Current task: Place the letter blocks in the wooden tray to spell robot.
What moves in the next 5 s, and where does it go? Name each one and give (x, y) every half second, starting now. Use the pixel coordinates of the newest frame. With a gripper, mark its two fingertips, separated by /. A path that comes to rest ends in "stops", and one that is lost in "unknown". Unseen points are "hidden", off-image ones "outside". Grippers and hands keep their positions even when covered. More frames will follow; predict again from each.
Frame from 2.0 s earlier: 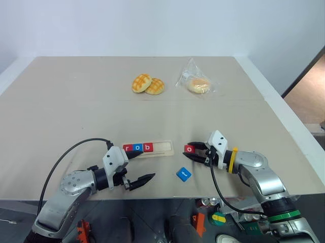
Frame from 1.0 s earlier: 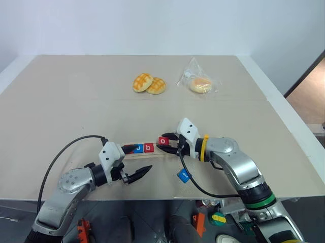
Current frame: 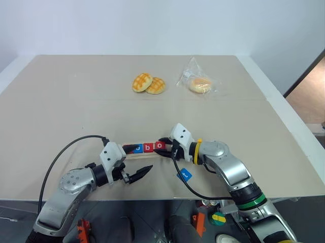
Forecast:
left gripper: (139, 146)/(153, 165) (140, 147)/(154, 166) (140, 147)/(153, 166) (139, 146)/(153, 165) (139, 146)/(153, 165) (140, 148)/(154, 168) (140, 149)/(154, 169) (146, 159)/(154, 185) stops
right gripper: (158, 140)/(153, 150) (157, 138)/(149, 154) (160, 140)/(154, 151) (162, 142)/(159, 148) (164, 144)/(162, 146) (162, 144)/(161, 146) (158, 145)/(157, 147) (178, 136)/(173, 154) (172, 156)/(180, 183) (175, 164)/(182, 182) (179, 169)/(185, 179)

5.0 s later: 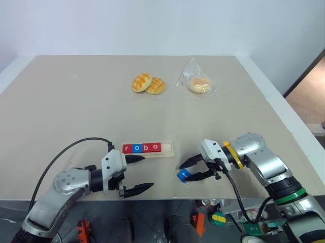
left gripper: (145, 157)/(154, 183) (146, 158)/(154, 183) (145, 158)/(154, 183) (145, 158)/(153, 183) (144, 159)/(152, 184) (143, 160)/(151, 185) (144, 161)/(152, 187) (146, 162)/(153, 190) (146, 162)/(153, 189) (145, 160)/(152, 186) (146, 152)/(153, 178)
right gripper: (179, 169)/(185, 179) (174, 164)/(184, 189) (173, 166)/(182, 191) (174, 164)/(181, 189) (175, 162)/(180, 188) (173, 162)/(181, 187) (173, 161)/(182, 186) (173, 162)/(182, 188) (172, 157)/(177, 184) (181, 146)/(170, 166) (188, 157)/(171, 171)

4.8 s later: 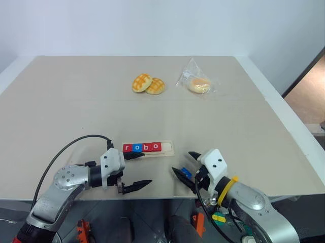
blue t block: (184, 175) (184, 175) (186, 173) (189, 157) (190, 148) (190, 149) (189, 148) (189, 148) (188, 153) (177, 149) (168, 144)
left gripper: (145, 154)/(152, 180) (147, 148)/(154, 175) (147, 150)/(155, 177) (149, 152)/(156, 178) (152, 153)/(158, 179) (153, 152)/(159, 179) (148, 152)/(156, 178) (146, 154)/(155, 180) (147, 153)/(156, 179) (143, 149)/(153, 173) (138, 146)/(150, 167)
right gripper: (188, 152)/(172, 167) (188, 164)/(171, 177) (187, 167)/(177, 173) (191, 152)/(181, 156) (198, 135)/(183, 139) (196, 128)/(184, 138) (183, 139)/(186, 157) (183, 141)/(184, 158) (185, 147)/(185, 159) (174, 144)/(173, 155) (165, 139)/(165, 150)

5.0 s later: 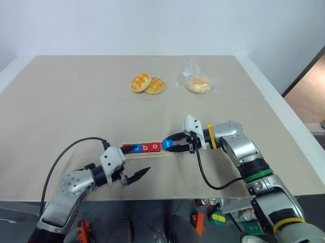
left gripper: (138, 146)/(150, 167) (137, 146)/(150, 166) (137, 147)/(150, 167) (137, 147)/(150, 167) (137, 147)/(150, 167) (136, 145)/(150, 164) (135, 144)/(150, 163) (134, 143)/(149, 161) (133, 141)/(149, 156) (137, 142)/(152, 157) (137, 142)/(152, 158)
right gripper: (165, 139)/(165, 150) (162, 141)/(162, 152) (162, 141)/(162, 151) (162, 141)/(162, 151) (163, 140)/(162, 150) (164, 140)/(164, 151) (165, 137)/(164, 153) (176, 123)/(169, 135) (184, 129)/(181, 131) (180, 142)/(178, 143) (174, 142)/(172, 143)

